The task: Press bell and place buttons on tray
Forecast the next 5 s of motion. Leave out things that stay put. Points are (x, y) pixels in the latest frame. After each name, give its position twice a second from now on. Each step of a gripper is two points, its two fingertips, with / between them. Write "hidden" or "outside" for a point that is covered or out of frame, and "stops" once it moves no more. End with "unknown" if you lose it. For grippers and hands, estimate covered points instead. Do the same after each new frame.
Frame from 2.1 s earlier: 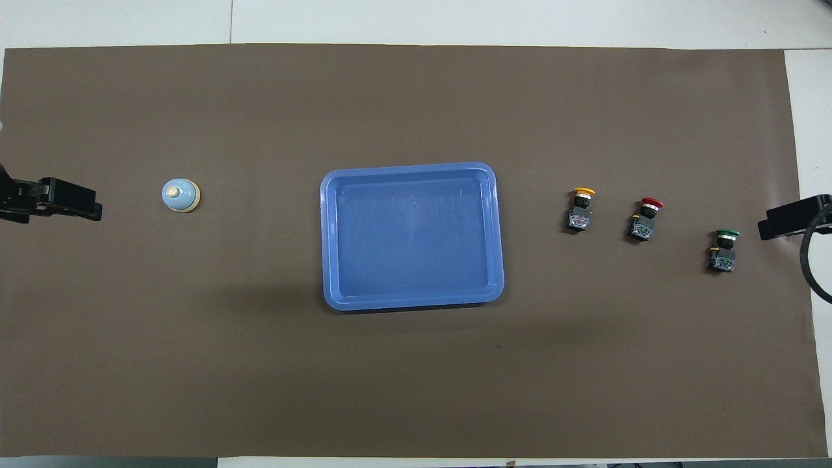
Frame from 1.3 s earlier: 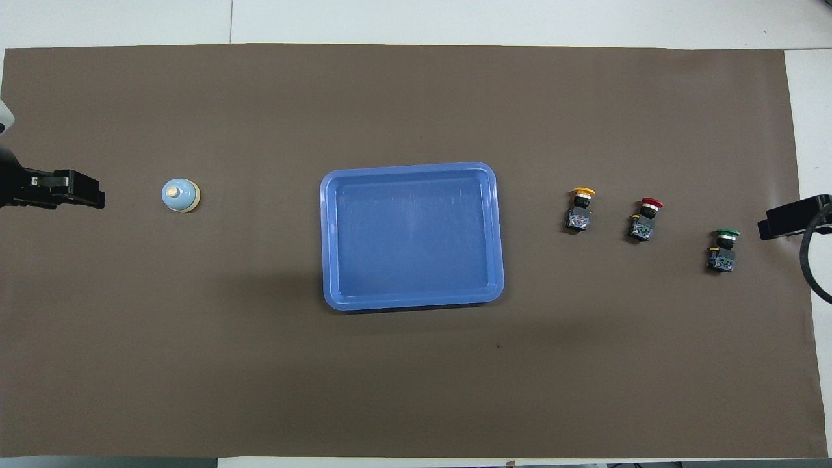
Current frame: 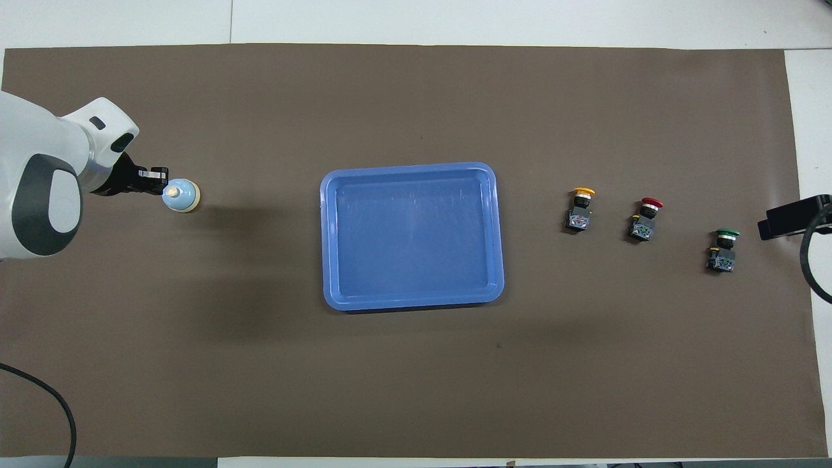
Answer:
robot's left gripper: (154, 186)/(153, 186) (161, 186)/(161, 186) (166, 184)/(166, 184) (131, 178)/(120, 179) (92, 193)/(26, 197) (83, 209)/(12, 213) stops
robot's right gripper: outside/(768, 229) outside/(768, 229) outside/(768, 229) outside/(768, 230) outside/(777, 247) outside/(784, 251) (798, 228)/(728, 230) (668, 219)/(612, 213) (613, 209)/(565, 200) (603, 216)/(558, 207) (600, 218)/(557, 209)

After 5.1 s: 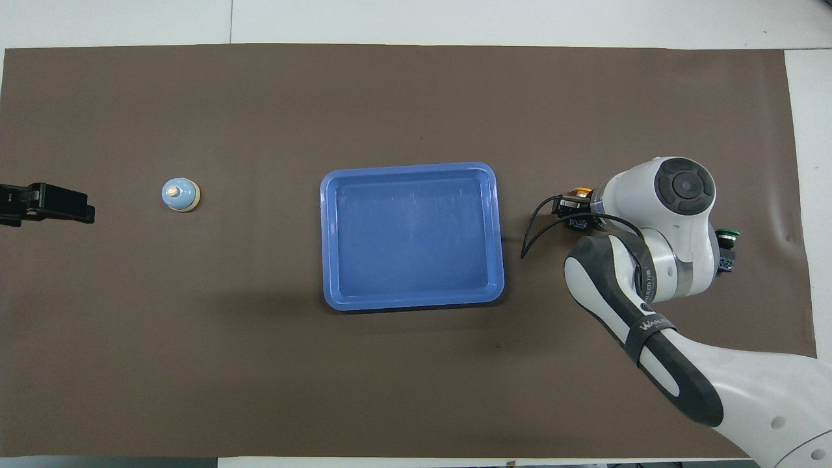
yellow-capped push button: (580, 209) (575, 205) (535, 205) (484, 216) hidden hidden (458, 238) stops
robot's right gripper: (595, 217)/(561, 210) (586, 217)/(567, 212) (548, 208)/(526, 204) (475, 233)/(454, 232) (467, 240)/(448, 239) (469, 245)/(445, 243) (529, 224)/(480, 214) (642, 217)/(590, 201) (681, 228)/(636, 210) (672, 225)/(629, 208) (663, 226)/(626, 211)

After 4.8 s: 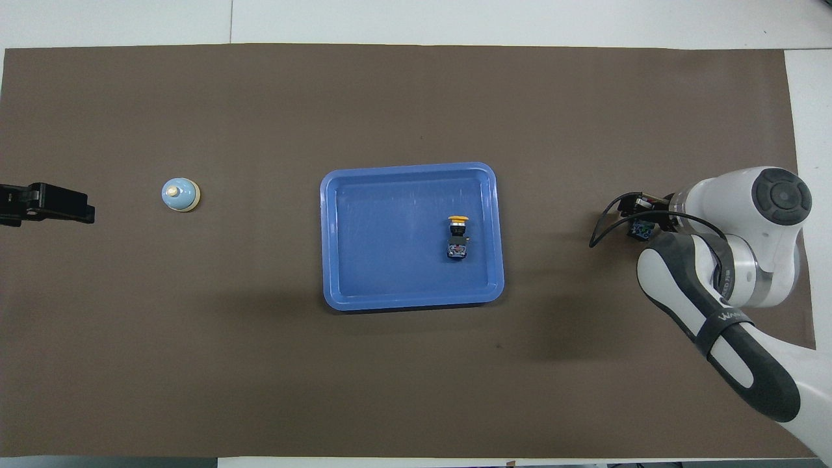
red-capped push button: (645, 220) (639, 217) (626, 210) (547, 201) hidden hidden hidden (407, 255) stops
robot's right gripper: (666, 226)/(626, 209) (652, 223)/(632, 215) (638, 218)/(619, 211) (556, 201)/(534, 196) (452, 239)/(430, 238) (422, 249)/(402, 250) (416, 254)/(396, 255) (432, 257)/(387, 256) (539, 215)/(487, 201) (675, 211)/(620, 201) (737, 234)/(687, 225)

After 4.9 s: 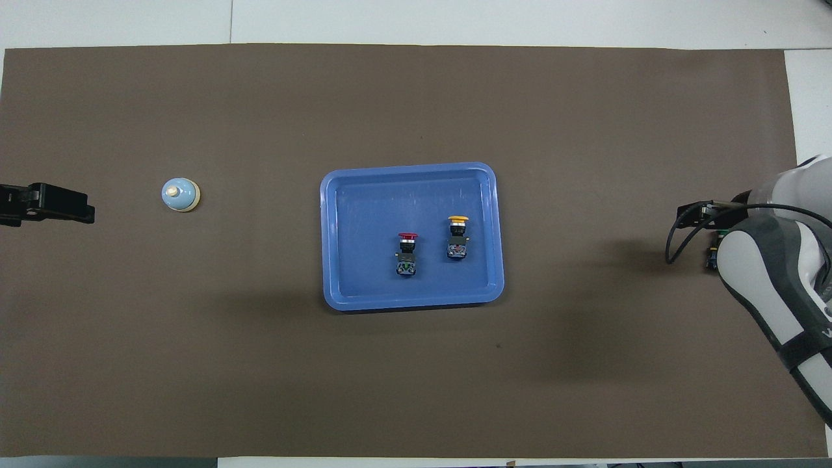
green-capped push button: (723, 251) (723, 251) (723, 251) (723, 251) (693, 234) (623, 218) (512, 226) hidden hidden hidden (365, 263)
robot's right gripper: (732, 229)/(681, 220) (757, 248)/(709, 238) (751, 251)/(705, 242) (731, 249)/(710, 245) (719, 239)/(698, 235) (636, 210)/(613, 206) (522, 221)/(499, 220) (420, 242)/(399, 241) (374, 256)/(354, 257) (376, 258)/(356, 259) (392, 259)/(346, 259)

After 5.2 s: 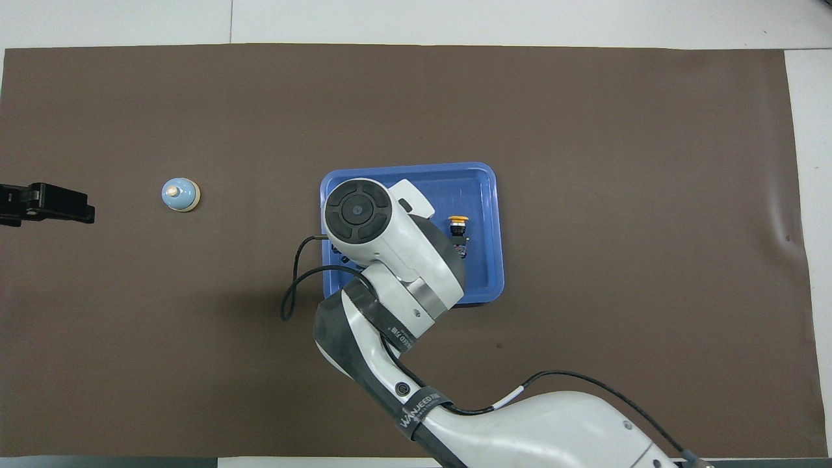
robot's left gripper: (81, 215)/(10, 219) (81, 214)/(10, 219) (85, 213)/(17, 216) (98, 194)/(92, 195) (146, 177)/(145, 177) (155, 175)/(154, 175) (166, 178)/(165, 178) (169, 176)/(169, 176) (139, 163)/(139, 163) (74, 184)/(27, 189) (67, 214)/outside
robot's right gripper: (408, 252)/(359, 249) (514, 204)/(459, 192) (624, 180)/(563, 172) (746, 187)/(678, 186) (818, 223)/(743, 220) outside/(779, 224) outside/(773, 222) stops

